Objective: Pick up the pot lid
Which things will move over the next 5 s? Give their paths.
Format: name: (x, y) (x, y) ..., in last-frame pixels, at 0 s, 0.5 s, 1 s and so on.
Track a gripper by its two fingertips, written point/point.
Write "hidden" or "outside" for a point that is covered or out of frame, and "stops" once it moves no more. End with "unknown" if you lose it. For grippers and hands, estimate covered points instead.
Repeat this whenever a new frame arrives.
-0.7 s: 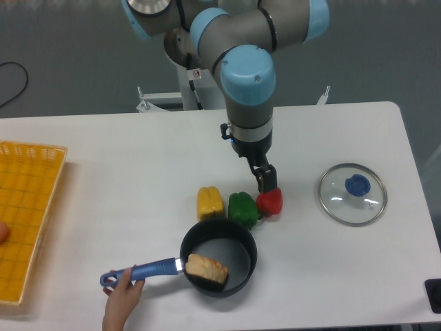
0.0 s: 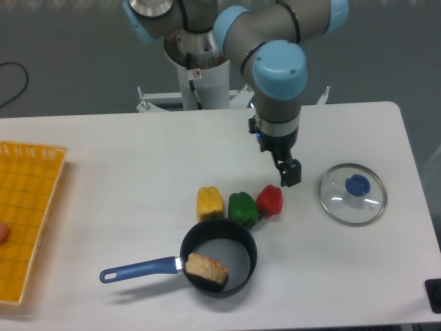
gripper: (286, 183)/(266, 151) (312, 177)/(290, 146) (327, 183)/(308, 152) (353, 188)/(335, 157) (360, 199)/(344, 167) (362, 201)/(346, 170) (362, 195)/(345, 165) (364, 198)/(348, 168) (365, 199)/(349, 169) stops

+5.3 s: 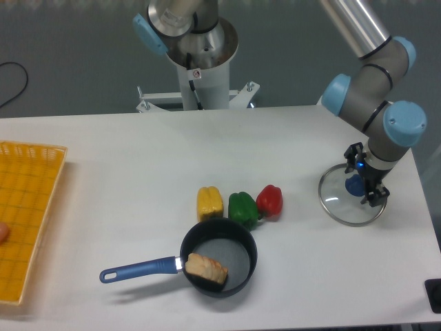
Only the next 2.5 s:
gripper: (365, 201)/(349, 172) (364, 201)/(350, 176) (363, 201)/(350, 178) (362, 199)/(351, 180) (361, 199)/(351, 180) (356, 200)/(346, 182)

